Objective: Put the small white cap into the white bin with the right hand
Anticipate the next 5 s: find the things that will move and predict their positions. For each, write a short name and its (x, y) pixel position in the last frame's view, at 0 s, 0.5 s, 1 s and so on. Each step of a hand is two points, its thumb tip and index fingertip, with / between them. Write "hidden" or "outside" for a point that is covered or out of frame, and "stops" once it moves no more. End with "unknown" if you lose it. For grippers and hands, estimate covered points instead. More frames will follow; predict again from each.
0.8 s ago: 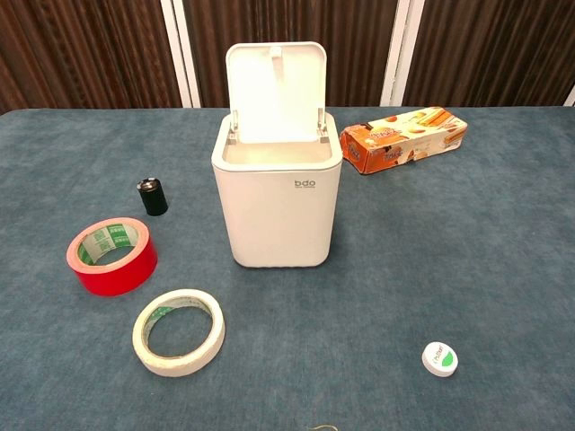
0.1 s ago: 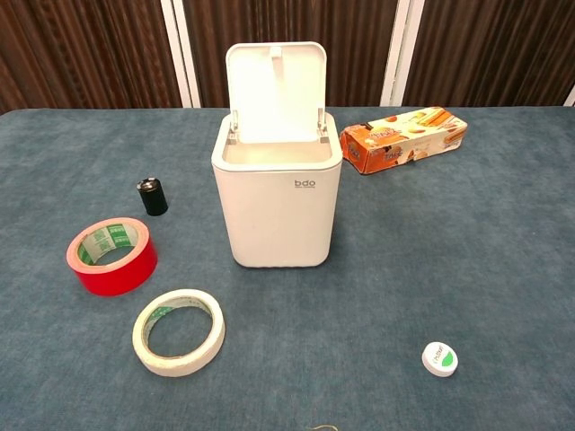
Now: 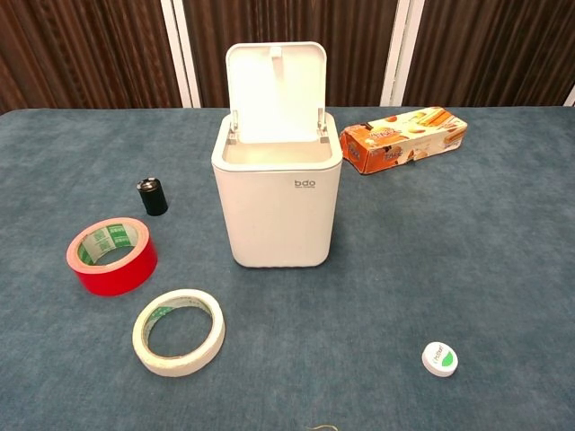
small white bottle cap: (439, 359) (439, 359) (439, 359) (439, 359) (439, 359) (439, 359) (446, 362) (450, 364) (451, 351) (448, 266) (383, 161)
right hand: outside (562, 309)/(513, 248) (525, 334)/(480, 281) (493, 363)/(454, 319) (482, 376)/(445, 335) (475, 385)/(430, 343) (473, 390)/(430, 350) (474, 390)/(434, 352) (471, 371)/(438, 338) (460, 283)/(437, 250) (391, 179)/(374, 144)

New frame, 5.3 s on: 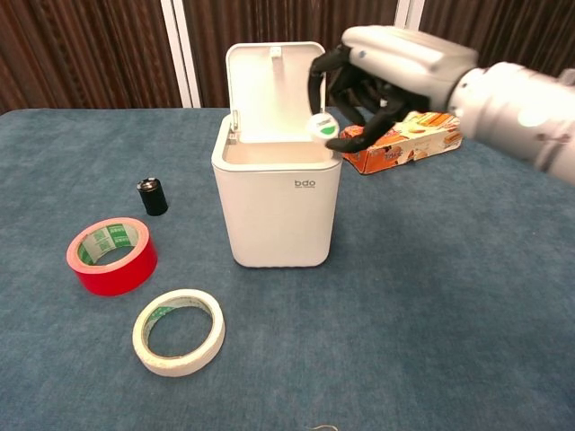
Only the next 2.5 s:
small white bottle cap: (323, 128) (298, 125) hidden hidden hidden hidden
right hand: (329, 145)/(316, 112) (311, 139)/(288, 83) (411, 130)/(384, 38) (544, 118)/(535, 30) outside outside

